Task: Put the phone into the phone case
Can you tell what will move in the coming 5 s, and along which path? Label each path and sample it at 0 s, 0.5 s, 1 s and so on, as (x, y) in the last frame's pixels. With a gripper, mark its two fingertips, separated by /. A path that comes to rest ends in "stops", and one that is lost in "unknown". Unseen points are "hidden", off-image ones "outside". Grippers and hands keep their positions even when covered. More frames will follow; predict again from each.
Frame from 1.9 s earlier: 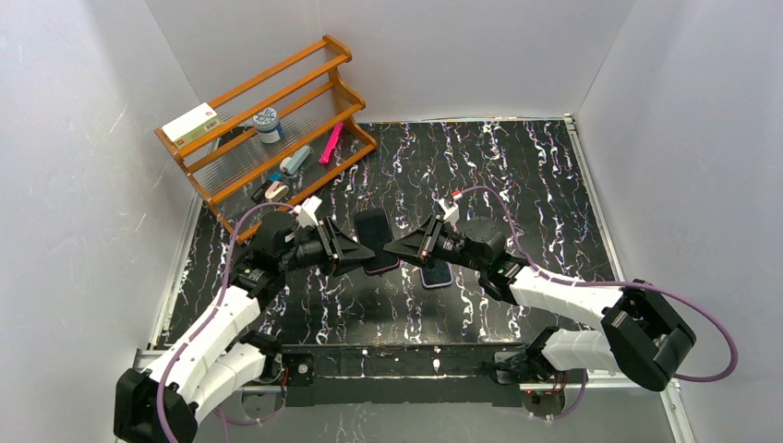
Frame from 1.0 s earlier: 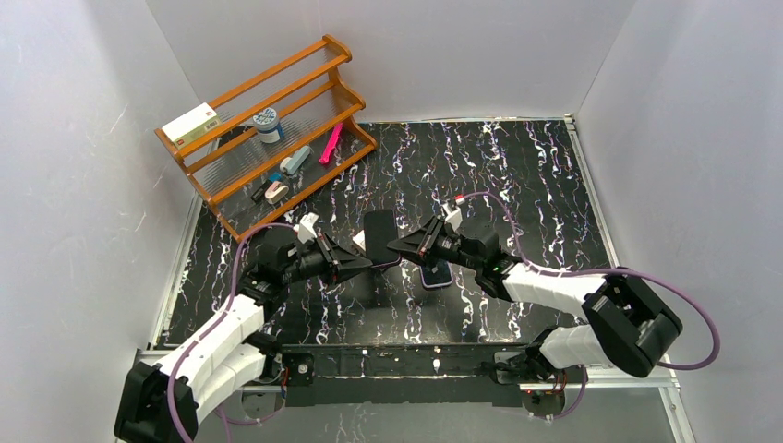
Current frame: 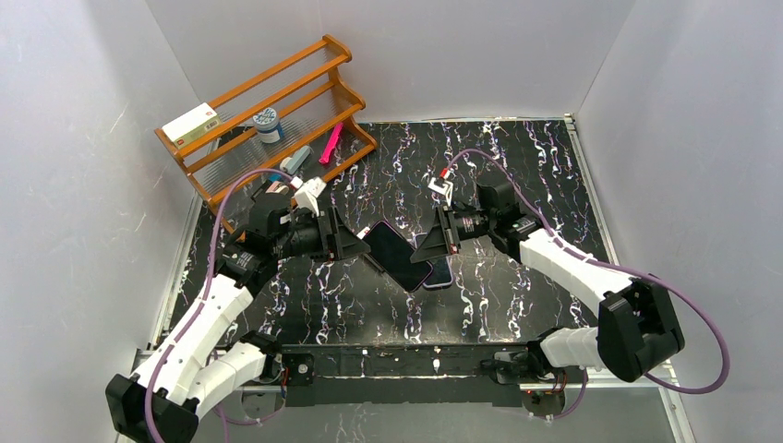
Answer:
black phone in purple-edged case: (398, 256) (393, 253) (382, 247) (373, 242) (367, 235) stops
robot's left gripper: (354, 248)/(369, 247) (368, 251)/(379, 247) (373, 241)/(374, 232) (368, 233)/(367, 231) (364, 228)/(363, 225) stops
robot's right gripper: (410, 258)/(410, 258) (410, 257)/(410, 257) (391, 249)/(390, 249) (384, 238)/(384, 244) (400, 244)/(399, 249) (398, 240)/(398, 243) (396, 239)/(395, 241) (396, 239)/(395, 240) (395, 240)/(394, 240) (391, 246)/(390, 246) (387, 251)/(387, 251)

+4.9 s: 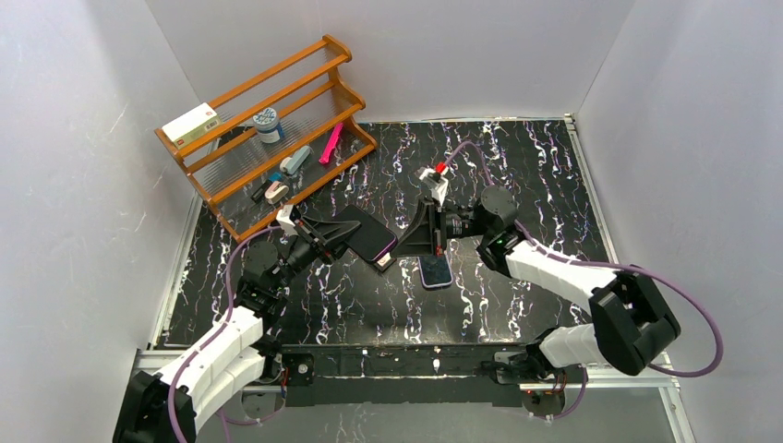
black phone in purple-edged case: (365, 234) (362, 230) (360, 227) (358, 225) (356, 224) (357, 224) (359, 226) (361, 227) (358, 225) (351, 219) (345, 217)
robot's left gripper: (361, 224)/(360, 222) (355, 219)/(353, 217) (353, 217)/(352, 215) (350, 215)/(349, 212) (352, 213)/(350, 210) (348, 208)/(347, 205) (358, 213)/(356, 211) (358, 215)/(357, 213) (354, 213)/(353, 211) (348, 208)/(347, 206) (344, 204)/(343, 202)
robot's right gripper: (389, 252)/(389, 252) (391, 248)/(391, 244) (385, 238)/(385, 239) (377, 242)/(377, 242) (375, 245)/(375, 245) (370, 242)/(370, 242) (383, 257)/(386, 256) (379, 256)/(386, 249) (372, 251)/(373, 251) (367, 243)/(367, 243) (357, 245)/(357, 245)

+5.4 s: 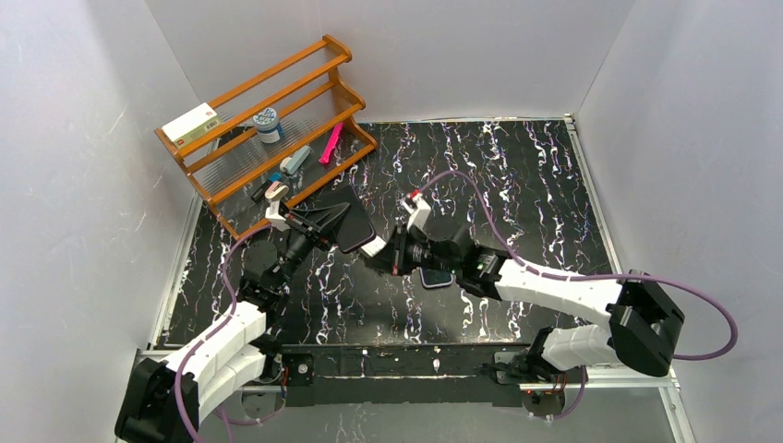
black phone in purple-edged case: (347, 219) (351, 225) (358, 239) (364, 252) (366, 262) (367, 269) (365, 269) (343, 270) (326, 273) (319, 277) (317, 278)
robot's left gripper: (350, 205)/(348, 203) (353, 207)/(351, 204) (368, 228)/(367, 226) (372, 240)/(372, 239) (376, 251)/(376, 250) (377, 258)/(378, 257) (378, 257)/(379, 257) (349, 261)/(352, 259) (323, 263)/(325, 261) (300, 271)/(327, 253) (307, 217)/(334, 208)
robot's right gripper: (367, 262)/(367, 262) (392, 276)/(403, 274) (385, 259)/(403, 254) (376, 266)/(377, 266) (389, 241)/(401, 241) (381, 234)/(390, 237) (386, 238)/(388, 238) (399, 235)/(419, 240) (421, 240)/(448, 246) (428, 243)/(457, 251) (441, 225)/(471, 235)

